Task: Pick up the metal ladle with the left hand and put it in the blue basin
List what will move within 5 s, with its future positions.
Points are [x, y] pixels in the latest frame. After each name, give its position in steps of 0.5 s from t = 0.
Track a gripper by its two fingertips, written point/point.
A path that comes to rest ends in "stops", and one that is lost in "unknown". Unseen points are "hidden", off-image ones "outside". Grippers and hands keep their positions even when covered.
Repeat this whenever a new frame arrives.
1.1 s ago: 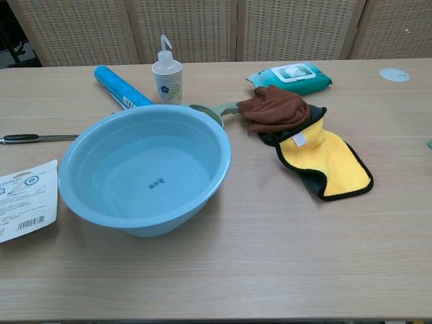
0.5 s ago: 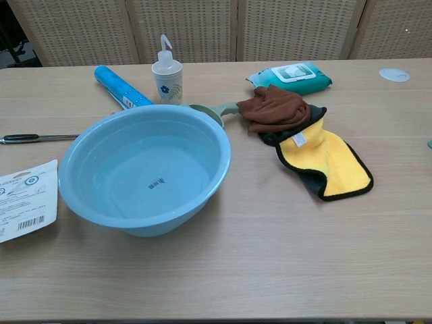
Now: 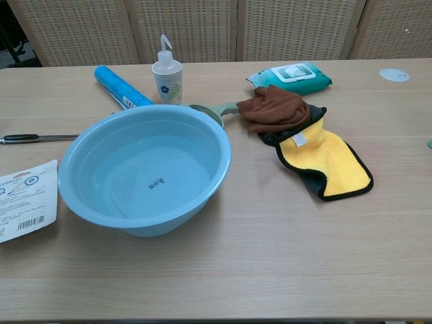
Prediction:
metal ladle with black handle: [62, 136] [62, 136] [62, 136] [62, 136] [61, 132] [55, 105] [45, 60] [113, 91] [153, 144] [163, 156] [167, 151]
left gripper: outside [27, 122]/[13, 139] [33, 128]/[22, 141] [37, 136]/[30, 144] [33, 130]/[27, 137] [18, 100]/[11, 108] outside [76, 33]/[63, 41] [129, 87]/[117, 92] [142, 102]/[131, 106] [148, 97]/[137, 101]

